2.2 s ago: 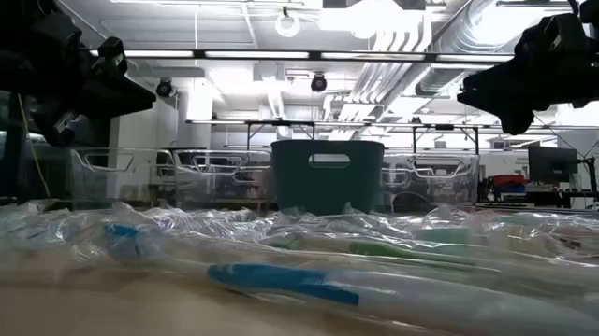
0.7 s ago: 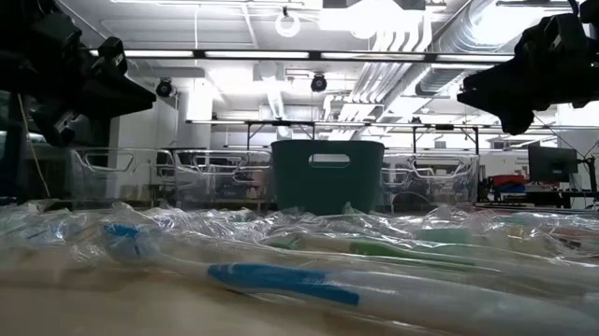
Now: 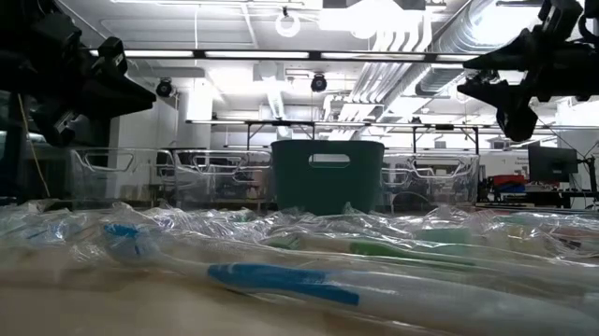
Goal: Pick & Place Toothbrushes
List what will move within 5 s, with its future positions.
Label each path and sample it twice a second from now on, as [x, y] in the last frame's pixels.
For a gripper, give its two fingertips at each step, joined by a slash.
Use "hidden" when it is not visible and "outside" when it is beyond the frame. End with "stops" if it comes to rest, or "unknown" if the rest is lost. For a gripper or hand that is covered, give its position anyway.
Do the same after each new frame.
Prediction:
robot's right gripper: [463, 68]/[459, 89] [473, 39]/[471, 66] [563, 54]/[588, 81] outside outside outside outside outside outside outside [537, 101]/[537, 101]

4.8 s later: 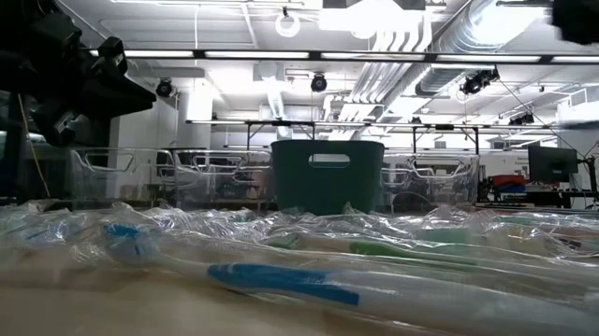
wrapped blue toothbrush: [593, 112] [500, 110] [423, 127] [409, 161] [413, 199] [414, 206] stops
robot's right gripper: outside [473, 101]/[473, 101] [405, 113]/[405, 113] [408, 161]/[408, 161] [406, 167]/[414, 170] [437, 128]/[449, 132] [494, 113]/[510, 115] [588, 163]/outside outside outside outside

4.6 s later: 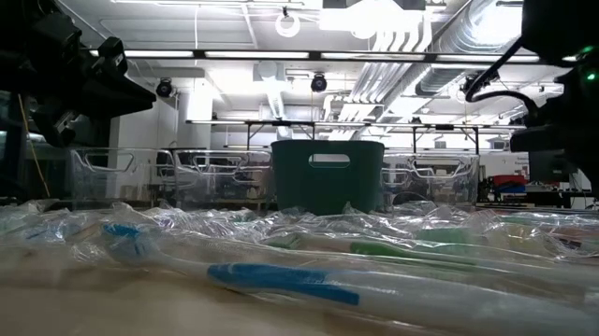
wrapped teal and white toothbrush: [565, 221] [569, 217] [556, 201] [471, 139] [386, 76] [353, 93] [333, 121] hidden hidden hidden hidden
robot's right gripper: outside outside outside [447, 107]/[448, 107] [355, 56]/[356, 57] [338, 83]/[338, 84] [325, 121]/[326, 122] [329, 128]/[333, 135] [331, 86]/[337, 101] [390, 82]/[399, 96] [473, 134]/[490, 142]

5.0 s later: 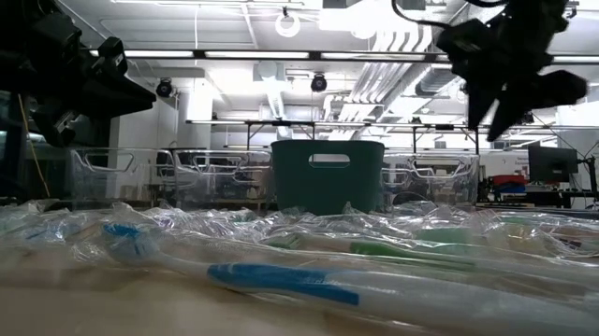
wrapped white toothbrush: [524, 225] [524, 225] [524, 225] [524, 224] [468, 169] [402, 126] [356, 114] [336, 122] [333, 135] hidden hidden
robot's right gripper: [473, 134]/[490, 142] [496, 190]/[515, 191] [506, 225]/[525, 222] [516, 225]/[517, 225] [464, 181]/[465, 181] [348, 67]/[349, 67] [348, 94]/[349, 94] [333, 129]/[333, 129] [329, 128]/[336, 135] [318, 102]/[325, 115] [351, 88]/[349, 99]

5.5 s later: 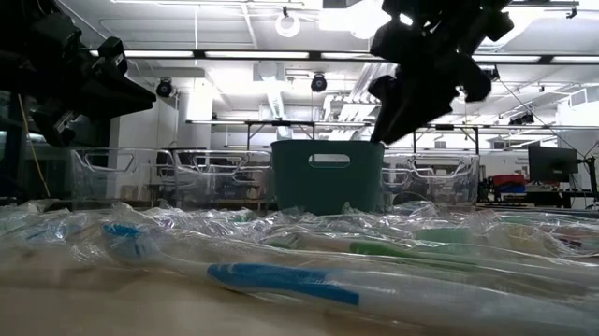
wrapped white toothbrush: [414, 223] [414, 223] [414, 223] [374, 171] [335, 120] [323, 112] [328, 129] hidden hidden hidden hidden
robot's right gripper: [384, 145]/[373, 144] [398, 212]/[383, 204] [399, 227]/[394, 224] [380, 193]/[380, 193] [310, 101]/[311, 102] [309, 100]/[310, 101] [323, 132]/[325, 133] [324, 135]/[336, 140] [353, 125]/[369, 134] [424, 119]/[440, 118] [470, 171]/[488, 170]

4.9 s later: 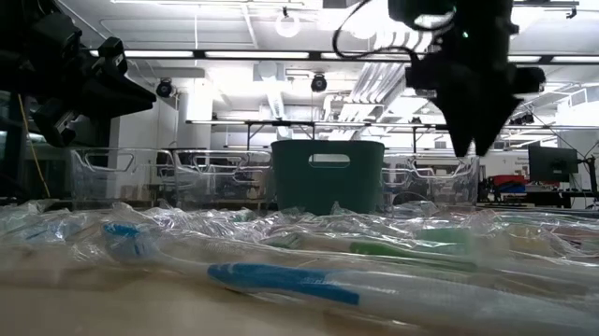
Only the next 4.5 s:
robot's right gripper: [465, 159]/[483, 157] [488, 201]/[505, 200] [478, 208]/[495, 208] [474, 207]/[491, 207] [474, 207]/[491, 207] [470, 206]/[488, 207] [479, 222]/[498, 223] [489, 223]/[504, 222] [494, 224]/[511, 224] [500, 233]/[514, 232]

